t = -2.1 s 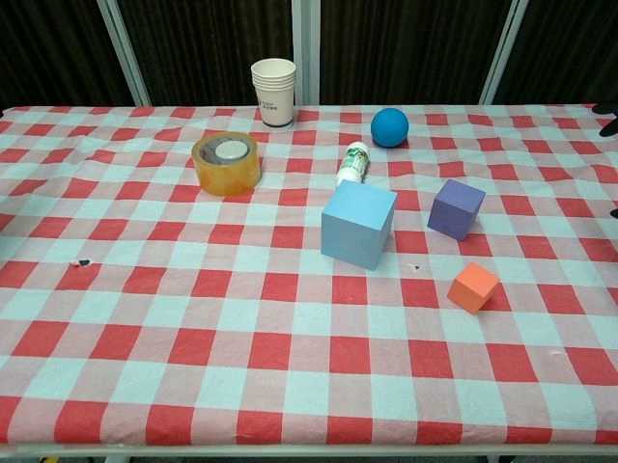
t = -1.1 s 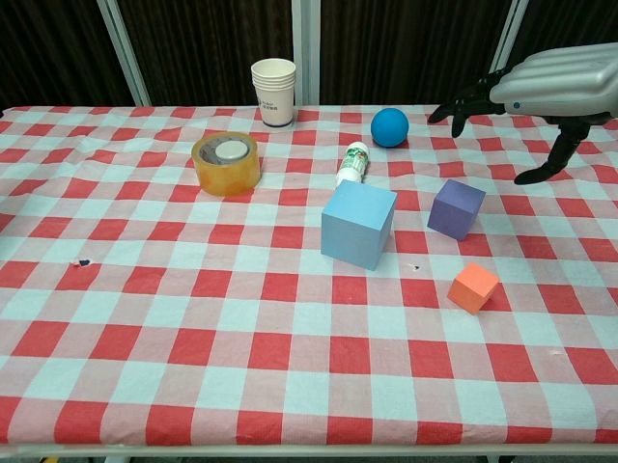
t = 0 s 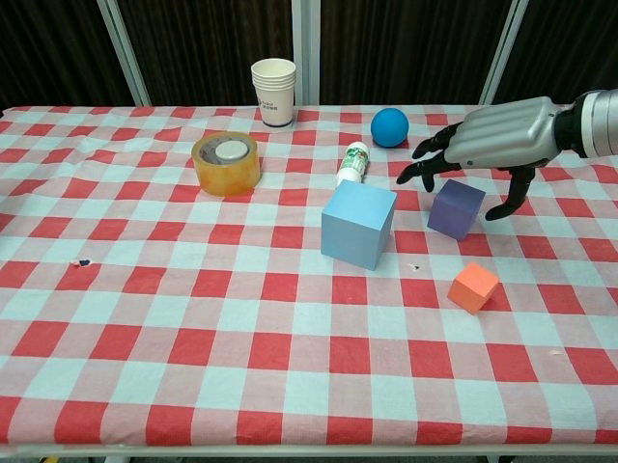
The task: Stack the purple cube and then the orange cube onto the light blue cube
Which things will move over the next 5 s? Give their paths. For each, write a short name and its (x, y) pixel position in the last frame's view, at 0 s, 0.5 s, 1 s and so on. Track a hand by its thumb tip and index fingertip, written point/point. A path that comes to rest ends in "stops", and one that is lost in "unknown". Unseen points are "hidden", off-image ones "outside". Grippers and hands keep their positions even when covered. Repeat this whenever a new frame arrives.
purple cube: (456, 209) (459, 209) (444, 166) (404, 145) (375, 165) (369, 177) (369, 181) stops
silver and black robot hand: (487, 217)/(398, 181) (478, 213)/(392, 176) (465, 172)/(376, 133) (428, 149)/(330, 114) (400, 167)/(301, 139) (393, 179)/(295, 155) (393, 182)/(293, 163) (396, 185)/(289, 164) (404, 165)/(283, 127) (453, 146)/(332, 81) (547, 218)/(439, 146)

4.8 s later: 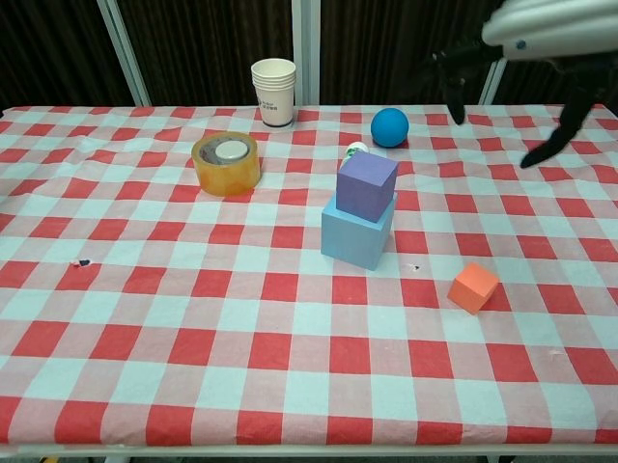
orange cube: (473, 287) (473, 287) (471, 286) (472, 287) (474, 287) (475, 282) (491, 236) (458, 118) (396, 121) (371, 131) (371, 144)
silver and black robot hand: (522, 165)/(410, 85) (564, 275)/(463, 213) (525, 293)/(443, 246) (506, 300)/(433, 261) (493, 300)/(427, 266) (486, 294)/(428, 265) (502, 248)/(445, 217) (472, 126)/(416, 106) (410, 124)/(356, 114) (383, 134)/(331, 123) (382, 147)/(328, 136)

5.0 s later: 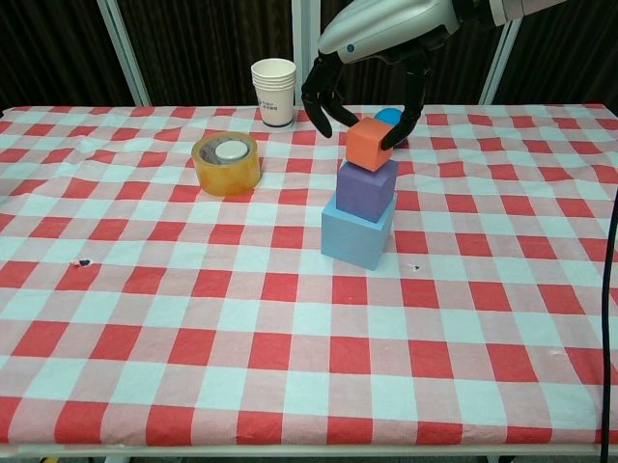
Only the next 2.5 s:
silver and black robot hand: (382, 147)/(328, 136) (388, 148)/(333, 139) (381, 153)/(325, 145) (386, 149)/(316, 139) (427, 115)/(320, 86) (499, 49)/(406, 0)

